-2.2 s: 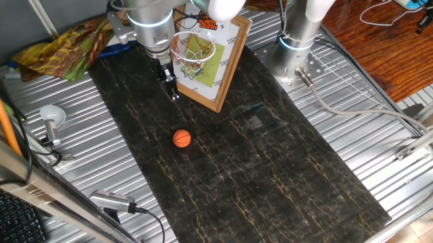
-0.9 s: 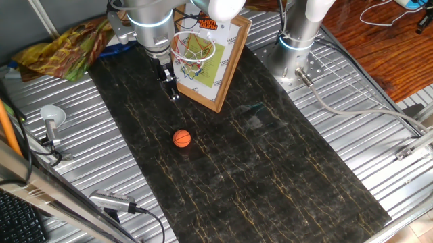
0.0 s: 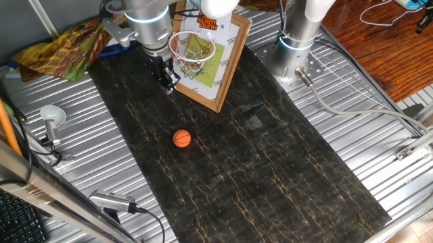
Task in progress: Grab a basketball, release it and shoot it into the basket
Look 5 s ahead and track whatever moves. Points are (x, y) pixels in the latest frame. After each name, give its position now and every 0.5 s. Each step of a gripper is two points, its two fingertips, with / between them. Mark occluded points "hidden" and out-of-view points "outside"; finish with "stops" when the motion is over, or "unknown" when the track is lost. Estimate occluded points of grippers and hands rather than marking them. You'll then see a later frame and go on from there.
gripper: (169, 92)/(164, 88) (167, 90)/(167, 90) (167, 91)/(167, 91) (167, 98)/(167, 98) (168, 117)/(168, 117) (169, 118)/(169, 118) (169, 118)/(169, 118) (169, 118)/(169, 118) (171, 119)/(166, 117) (181, 126)/(171, 124) (192, 134)/(175, 127)

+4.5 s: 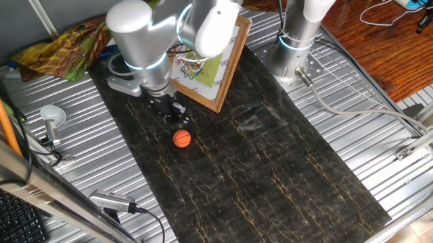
small orange basketball: (182, 138) (182, 138) (182, 138) (182, 139) (182, 139) (181, 138) (181, 137) (180, 132) (178, 116) (178, 96) (181, 82)
gripper: (179, 126)/(170, 123) (191, 133)/(176, 127) (194, 138)/(174, 130) (193, 141)/(173, 133) (191, 144)/(173, 136) (189, 143)/(174, 137) (187, 142)/(175, 137) (185, 135)/(173, 130) (183, 119)/(170, 114) (180, 98)/(166, 94) (187, 82)/(173, 78)

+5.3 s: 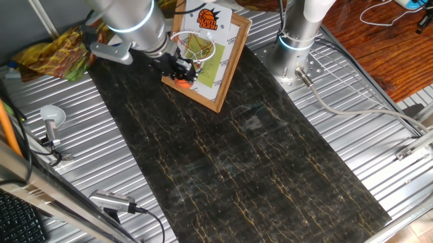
small orange basketball: (184, 80) (181, 85) (181, 85) (180, 72) (183, 49) (190, 45) (188, 47) (187, 50) stops
gripper: (189, 81)/(175, 77) (186, 85)/(172, 81) (186, 86)/(173, 80) (184, 76)/(171, 71) (187, 50)/(174, 47) (196, 45)/(183, 42) (192, 49)/(179, 46) (191, 52)/(178, 49) stops

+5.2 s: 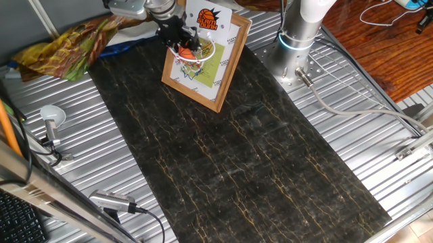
small orange basketball: (187, 51) (143, 142) (117, 165) (84, 193) (78, 177) hidden hidden hidden hidden hidden hidden
gripper: (192, 53)/(179, 51) (194, 52)/(178, 49) (196, 54)/(180, 49) (197, 54)/(181, 49) (197, 54)/(180, 50) (197, 54)/(181, 49) (196, 60)/(186, 57) (196, 81)/(196, 80) (201, 105)/(201, 105) (202, 110)/(202, 110) (203, 109)/(203, 109)

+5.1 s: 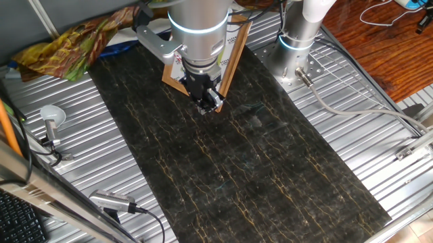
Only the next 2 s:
gripper: (202, 109)/(202, 109) (202, 109)/(202, 109) (207, 106)/(207, 106) (219, 106)/(219, 106) (221, 105)/(221, 105)

